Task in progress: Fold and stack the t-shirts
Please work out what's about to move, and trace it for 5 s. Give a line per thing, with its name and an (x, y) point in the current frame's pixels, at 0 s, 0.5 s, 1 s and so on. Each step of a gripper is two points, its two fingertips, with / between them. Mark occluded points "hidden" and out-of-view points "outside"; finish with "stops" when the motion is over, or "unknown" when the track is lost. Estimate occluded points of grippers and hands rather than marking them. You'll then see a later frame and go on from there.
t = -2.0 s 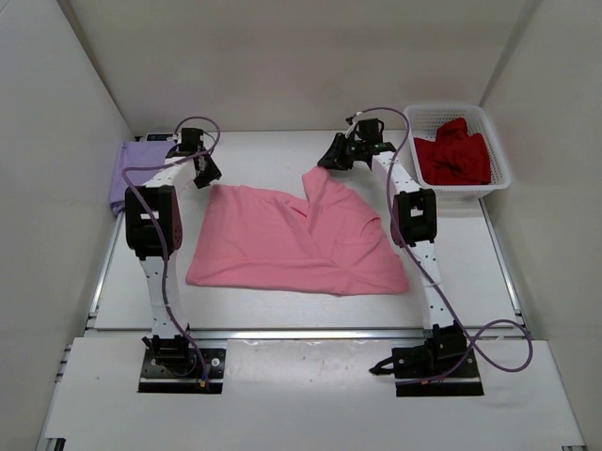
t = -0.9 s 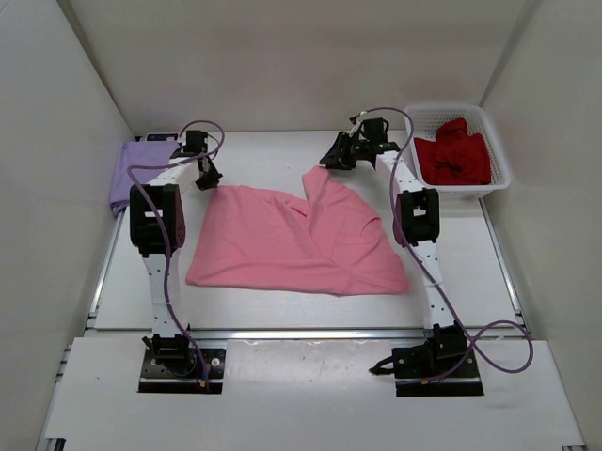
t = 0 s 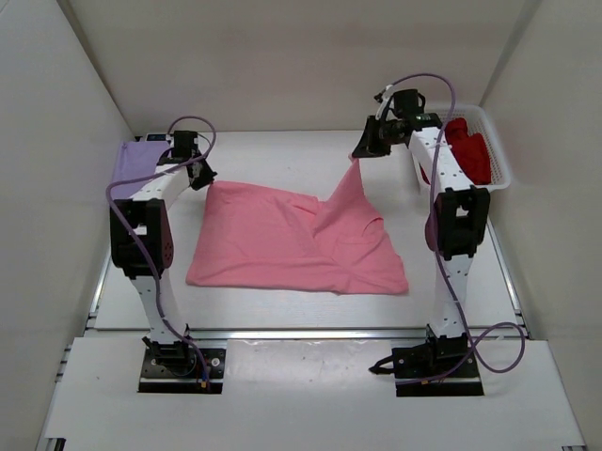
pink t-shirt: (297, 241) (294, 245) (297, 253) (303, 258) stops
robot's left gripper: (210, 181)/(210, 181) (204, 195)/(204, 195) (188, 204)/(188, 204) (192, 236)/(192, 236) (184, 247)/(195, 234) (224, 232)/(232, 226) (213, 255)/(220, 247) (216, 253)/(223, 245) (216, 250)/(223, 242) (225, 235)/(232, 227) (229, 238)/(236, 230)
robot's right gripper: (352, 156)/(352, 156) (371, 217)/(371, 217) (387, 227)/(387, 227) (388, 267)/(388, 267) (392, 270)/(395, 271) (364, 240)/(373, 242) (351, 231)/(360, 233) (348, 239)/(348, 239) (340, 262)/(340, 262) (369, 237)/(373, 238) (383, 227)/(389, 231)

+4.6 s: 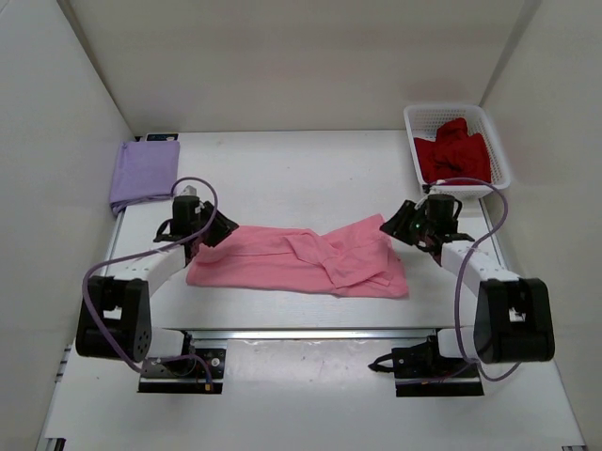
robot's left gripper: (229, 232)/(236, 224) (229, 237)/(235, 229) (225, 237)/(230, 230) (223, 236)/(229, 229) (216, 234)/(221, 226) (212, 234)/(216, 226) (210, 220)/(217, 211) (221, 245)/(228, 236) (219, 247)/(225, 238) (209, 246)/(214, 237) (223, 230)/(231, 222)
robot's right gripper: (381, 228)/(385, 230) (381, 224)/(387, 227) (378, 214)/(384, 218) (377, 215)/(380, 217) (386, 215)/(386, 215) (396, 212)/(396, 212) (394, 217)/(398, 220) (388, 234)/(392, 237) (389, 238)/(389, 238) (399, 234)/(399, 234) (396, 228)/(396, 228)

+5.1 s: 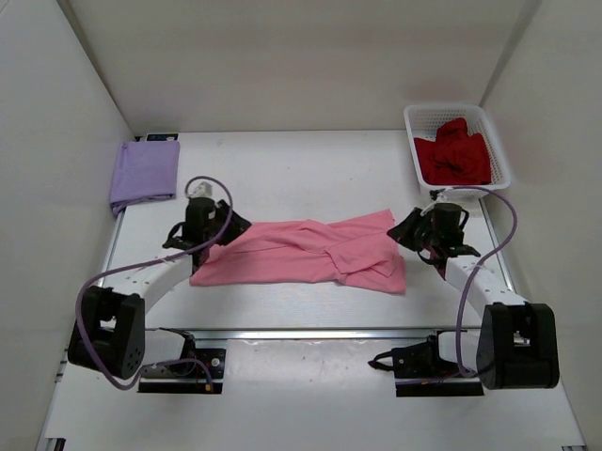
robot's left gripper: (241, 229)/(249, 223) (300, 262)/(310, 261) (270, 272)/(280, 270) (250, 269)/(261, 266) (277, 263)/(287, 262) (320, 264)/(330, 263) (332, 268)/(341, 267) (337, 268)/(342, 267) stops
robot's right gripper: (387, 233)/(387, 233) (358, 269)/(365, 270) (355, 270)/(360, 272) (359, 264)/(364, 266) (352, 266)/(352, 266) (364, 273)/(368, 275) (365, 275)/(368, 276) (367, 276)/(370, 277) (374, 273)/(377, 275) stops

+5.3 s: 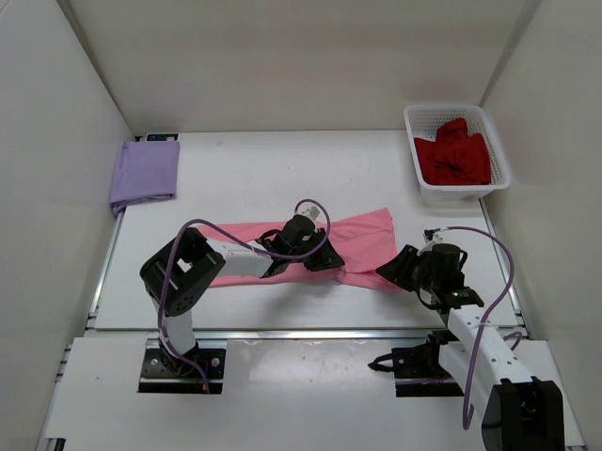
robot's left gripper: (338, 264)/(345, 262) (341, 266)/(341, 265) (333, 267)/(334, 266) (328, 271)/(329, 270) (295, 255)/(300, 250) (236, 273)/(242, 266) (227, 272)/(232, 265) (225, 272)/(230, 266) (230, 246)/(236, 239) (206, 252)/(210, 244) (185, 252)/(193, 240)
robot's right gripper: (377, 270)/(383, 273) (379, 270)/(384, 273) (383, 273)/(389, 276) (377, 277)/(378, 277) (384, 272)/(392, 276) (384, 269)/(397, 275) (387, 269)/(387, 269) (400, 248)/(407, 253) (363, 249)/(363, 249) (377, 259)/(377, 259) (376, 255)/(376, 255)

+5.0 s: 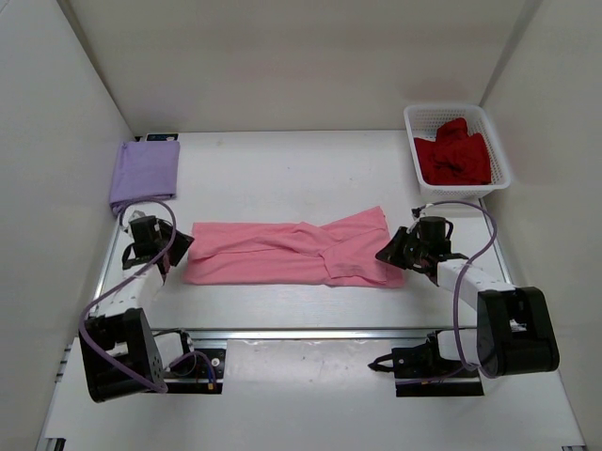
robot's left gripper: (184, 249)/(192, 238) (188, 261)/(194, 251) (192, 247)/(199, 238) (197, 264)/(205, 254) (193, 261)/(198, 255) (192, 231)/(192, 231) (190, 263)/(200, 250) (210, 249)/(221, 239) (230, 261)/(242, 253) (224, 264)/(236, 255) (220, 264)/(232, 255)
robot's right gripper: (376, 255)/(376, 255) (374, 255)/(374, 255) (374, 256)/(377, 257) (350, 255)/(353, 255) (350, 260)/(354, 260) (367, 262)/(371, 263) (361, 256)/(363, 256) (331, 273)/(338, 271) (328, 275)/(332, 274) (343, 264)/(343, 264) (345, 264)/(345, 264)

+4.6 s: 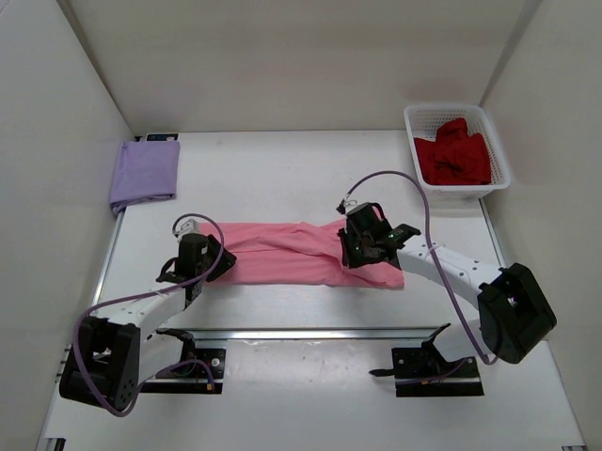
pink t-shirt: (301, 252) (301, 252) (301, 252) (301, 251) (299, 250) (298, 249) (294, 243) (288, 235) (279, 208) (277, 200) (292, 208)
robot's left gripper: (223, 265)/(235, 256) (219, 260)/(231, 251) (225, 242)/(237, 233) (246, 234)/(256, 226) (237, 237)/(246, 227) (228, 238)/(236, 225) (256, 209)/(264, 204) (265, 237)/(276, 233) (252, 239)/(263, 234) (234, 232)/(242, 229) (235, 247)/(245, 244)
robot's right gripper: (343, 263)/(343, 263) (341, 269)/(341, 269) (356, 249)/(356, 249) (382, 224)/(393, 229) (380, 214)/(380, 214) (389, 209)/(394, 212) (361, 228)/(361, 228) (336, 205)/(336, 205) (317, 189)/(331, 189) (269, 259)/(279, 258) (292, 259)/(292, 259)

